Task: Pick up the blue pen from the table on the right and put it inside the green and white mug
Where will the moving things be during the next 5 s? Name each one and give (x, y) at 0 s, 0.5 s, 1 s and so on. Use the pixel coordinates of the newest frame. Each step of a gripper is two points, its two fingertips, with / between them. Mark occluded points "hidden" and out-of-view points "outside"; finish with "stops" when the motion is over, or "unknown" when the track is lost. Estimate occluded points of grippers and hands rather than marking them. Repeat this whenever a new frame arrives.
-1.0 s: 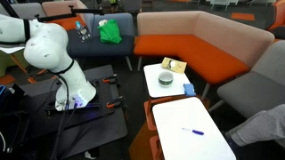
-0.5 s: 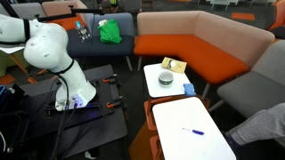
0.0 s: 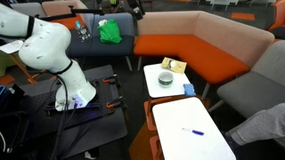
gripper: (142, 18)/(144, 15) (170, 67)/(176, 57) (177, 91)/(181, 81) (175, 96)/(180, 86) (180, 100)/(183, 87) (185, 121)/(186, 105) (196, 132)/(197, 117) (200, 135)/(200, 121) (196, 138)/(196, 124) (193, 134)/(193, 126) (194, 133)/(194, 130)

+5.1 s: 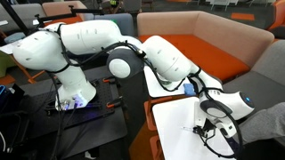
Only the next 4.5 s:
blue and white pen: (194, 130) (207, 116) (202, 98) (191, 91) (184, 86) (181, 77) (175, 72) (168, 73) (166, 75) (165, 76)
gripper: (195, 133)/(195, 130) (208, 120)/(207, 117) (206, 98)/(204, 96) (191, 90)/(189, 88) (189, 89)/(187, 88) (186, 78)/(183, 77) (177, 69)/(175, 69) (169, 69)/(167, 69) (169, 72)/(166, 72) (170, 68)/(162, 66)

